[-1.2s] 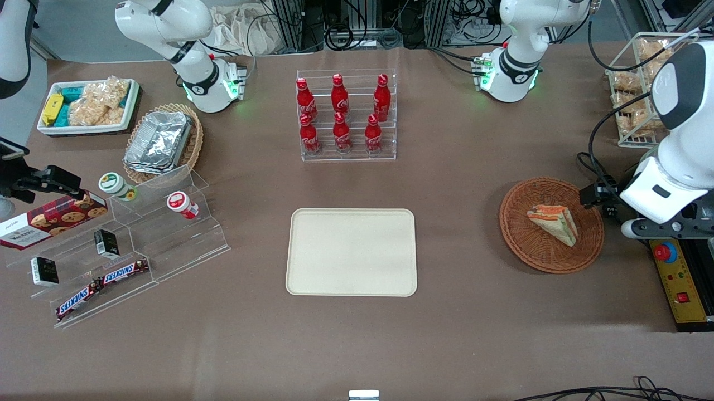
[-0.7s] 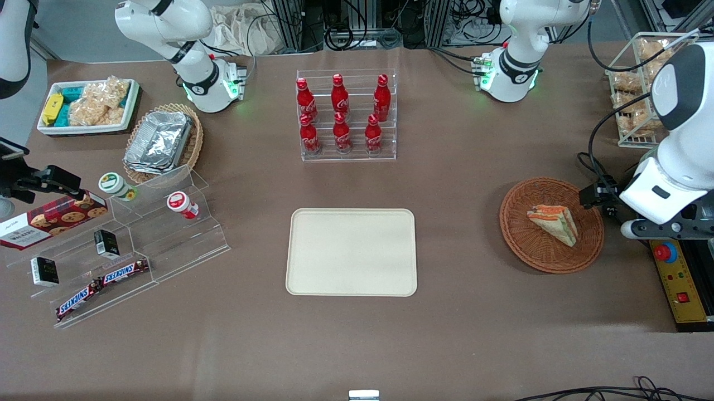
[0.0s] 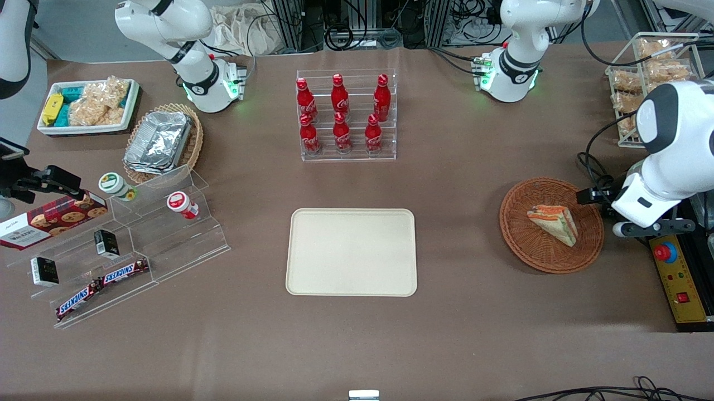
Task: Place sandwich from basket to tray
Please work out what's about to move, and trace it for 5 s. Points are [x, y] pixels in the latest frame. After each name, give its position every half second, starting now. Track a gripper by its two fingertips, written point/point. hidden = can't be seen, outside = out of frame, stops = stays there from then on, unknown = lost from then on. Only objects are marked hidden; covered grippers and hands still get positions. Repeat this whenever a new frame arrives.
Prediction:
wrapped triangular sandwich: [556, 223] [556, 223] [556, 223] [553, 222] [539, 218] [524, 214] [495, 217] [455, 227] [415, 237] [398, 243] [397, 245]
right gripper: [623, 203]/[623, 218] [602, 208]/[598, 223] [581, 213]/[573, 228] [561, 217]/[550, 231] [547, 213]/[534, 226] [533, 210]/[519, 221] [503, 214]/[489, 224] [463, 225]/[448, 232] [422, 235]/[408, 239] [405, 237]/[391, 240] [406, 232]/[392, 234]

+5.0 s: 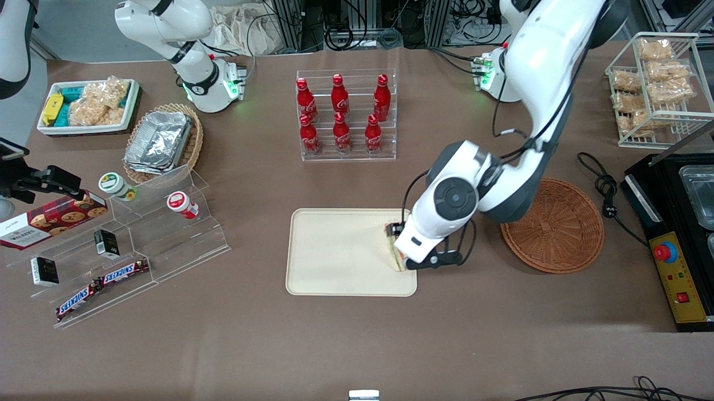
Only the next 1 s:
right gripper: [406, 232]/[392, 234] [507, 218]/[500, 227] [608, 204]/[608, 219]

